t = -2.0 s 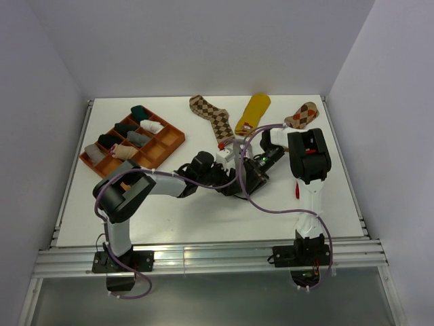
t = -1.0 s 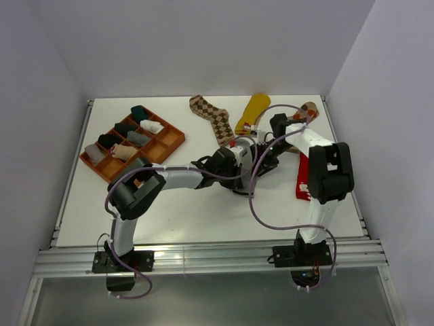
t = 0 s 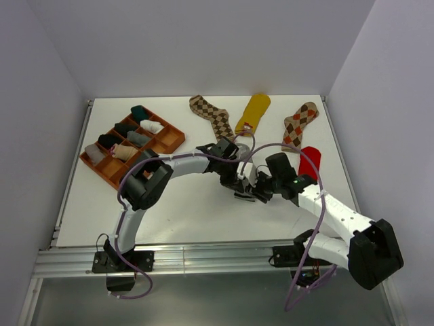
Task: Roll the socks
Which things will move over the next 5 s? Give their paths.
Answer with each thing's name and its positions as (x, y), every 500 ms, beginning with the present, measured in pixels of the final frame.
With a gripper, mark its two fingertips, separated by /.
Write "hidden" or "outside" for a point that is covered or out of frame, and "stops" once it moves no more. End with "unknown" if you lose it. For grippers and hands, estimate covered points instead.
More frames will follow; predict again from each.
grey sock with black stripes: (244, 173) (243, 173) (241, 174) (239, 176) (237, 177) (239, 180) (240, 181) stops
robot's left gripper: (242, 193)/(242, 193) (242, 195)/(242, 195) (239, 197)/(242, 196) (232, 196)/(240, 194) (217, 188)/(226, 187) (231, 185)/(240, 189) (238, 196)/(245, 200) (243, 200)/(243, 200) (243, 200)/(243, 200) (237, 198)/(237, 198) (238, 201)/(238, 201)
robot's right gripper: (251, 195)/(254, 186) (245, 204)/(246, 194) (245, 200)/(245, 198) (245, 200)/(246, 199) (245, 202)/(245, 201) (245, 204)/(245, 204) (247, 204)/(247, 204) (248, 203)/(249, 202) (254, 183)/(257, 180) (261, 182)/(266, 174) (249, 205)/(250, 191)

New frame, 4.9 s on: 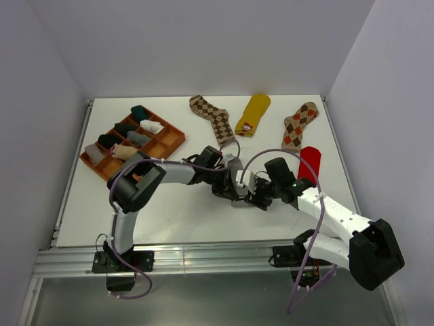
robot's left gripper: (238, 200)/(238, 200) (238, 201)/(238, 201) (238, 201)/(238, 201) (237, 202)/(237, 202) (224, 198)/(227, 197) (217, 191)/(220, 191) (228, 191)/(236, 194) (241, 191)/(248, 196) (243, 197)/(248, 201) (247, 200)/(247, 200) (244, 201)/(244, 201)
robot's right gripper: (250, 204)/(252, 191) (246, 207)/(246, 194) (243, 210)/(244, 197) (242, 204)/(242, 202) (244, 206)/(244, 203) (246, 204)/(246, 203) (247, 204)/(247, 203) (247, 205)/(247, 204) (249, 202)/(249, 201) (251, 202)/(253, 201) (254, 191)/(257, 186)

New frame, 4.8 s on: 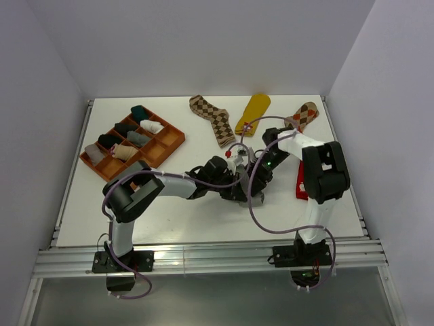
grey sock with black stripes: (247, 188) (244, 192) (241, 195) (240, 196) (240, 196) (239, 197) (238, 198) (239, 198) (240, 199) (243, 199) (246, 199)
robot's left gripper: (246, 200)/(246, 200) (242, 203)/(242, 203) (236, 208)/(236, 208) (236, 211)/(236, 211) (235, 211)/(236, 211) (222, 198)/(228, 196) (214, 195)/(219, 195) (232, 191)/(241, 197) (233, 200)/(241, 207) (240, 207)/(241, 208) (244, 207)/(244, 207)
robot's right gripper: (251, 195)/(254, 191) (259, 191)/(263, 183) (249, 208)/(250, 194) (244, 216)/(243, 205) (242, 215)/(241, 211) (242, 213)/(241, 210) (244, 211)/(244, 209) (244, 210)/(244, 209) (244, 209)/(244, 208) (245, 208)/(246, 208) (251, 199)/(253, 195)

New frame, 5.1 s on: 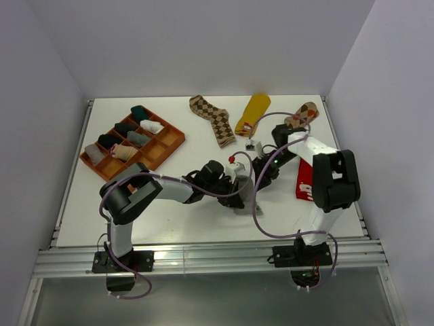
grey sock with black stripes: (247, 198) (245, 199) (243, 200) (241, 201) (237, 199) (236, 197) (236, 196) (237, 196) (239, 196) (241, 198) (245, 199)
robot's left gripper: (243, 207)/(243, 207) (241, 207)/(241, 207) (237, 208)/(237, 208) (237, 209)/(237, 209) (229, 207)/(234, 205) (219, 193)/(227, 190) (211, 187)/(220, 188) (229, 189)/(238, 196) (233, 198)/(238, 203) (240, 203)/(240, 203) (241, 204)/(241, 204)
robot's right gripper: (255, 190)/(259, 186) (259, 191)/(263, 181) (250, 213)/(250, 199) (245, 216)/(244, 204) (240, 210)/(240, 206) (241, 208)/(241, 204) (242, 207)/(242, 205) (242, 206)/(242, 205) (242, 205)/(243, 204) (245, 204)/(247, 200) (253, 193)/(256, 186)

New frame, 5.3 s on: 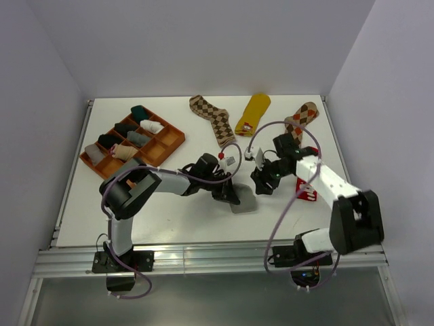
robot's left gripper: (238, 203)/(238, 203) (238, 202)/(238, 202) (237, 203)/(237, 203) (229, 200)/(235, 198) (209, 191)/(216, 190) (218, 186)/(228, 191) (229, 190)/(237, 197) (234, 196)/(240, 203) (238, 199)/(242, 202) stops
robot's right gripper: (256, 193)/(260, 183) (246, 209)/(247, 196) (243, 210)/(243, 199) (241, 205)/(241, 200) (241, 203)/(241, 198) (241, 200)/(241, 197) (242, 202)/(243, 200) (243, 202)/(243, 201) (244, 202)/(246, 199) (251, 191)/(254, 185) (262, 189)/(266, 180)

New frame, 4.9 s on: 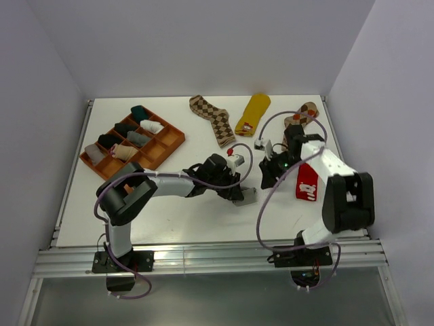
grey sock with black stripes: (245, 196) (243, 198) (241, 200) (240, 200) (238, 200) (235, 198) (236, 197) (237, 196) (239, 195) (241, 194) (243, 194)
robot's left gripper: (239, 197)/(242, 199) (238, 199)/(241, 200) (237, 201)/(240, 201) (237, 202)/(240, 202) (234, 200)/(237, 199) (213, 191)/(220, 189) (198, 186)/(206, 185) (221, 188)/(231, 193) (233, 196)/(242, 206) stops
robot's right gripper: (261, 187)/(265, 180) (256, 198)/(259, 183) (247, 207)/(247, 191) (247, 207)/(247, 195) (246, 203)/(245, 197) (243, 201)/(243, 195) (243, 200)/(243, 195) (245, 200)/(244, 196) (246, 202)/(246, 198) stops

